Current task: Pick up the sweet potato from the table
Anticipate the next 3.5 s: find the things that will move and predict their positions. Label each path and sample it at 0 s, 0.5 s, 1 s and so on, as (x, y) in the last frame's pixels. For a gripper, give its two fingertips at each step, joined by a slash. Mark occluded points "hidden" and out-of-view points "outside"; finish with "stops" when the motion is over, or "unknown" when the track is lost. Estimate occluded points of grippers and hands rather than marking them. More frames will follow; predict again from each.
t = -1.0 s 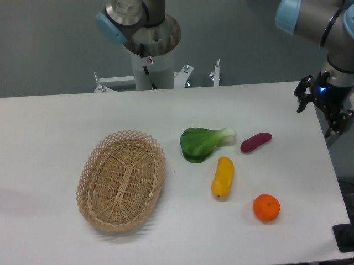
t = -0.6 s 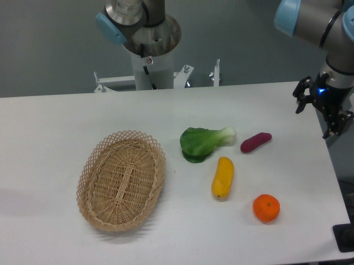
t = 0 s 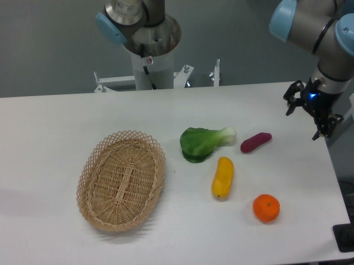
purple sweet potato: (256, 142) (256, 142) (256, 142) (256, 142) (256, 142) (258, 143) (271, 145) (267, 151)
gripper: (315, 136)/(290, 114) (298, 142)/(275, 122) (273, 141)/(253, 122) (269, 144)/(249, 126) (267, 146)/(248, 128) (263, 144)/(255, 137) (273, 144)/(268, 139) (284, 149)/(276, 144)

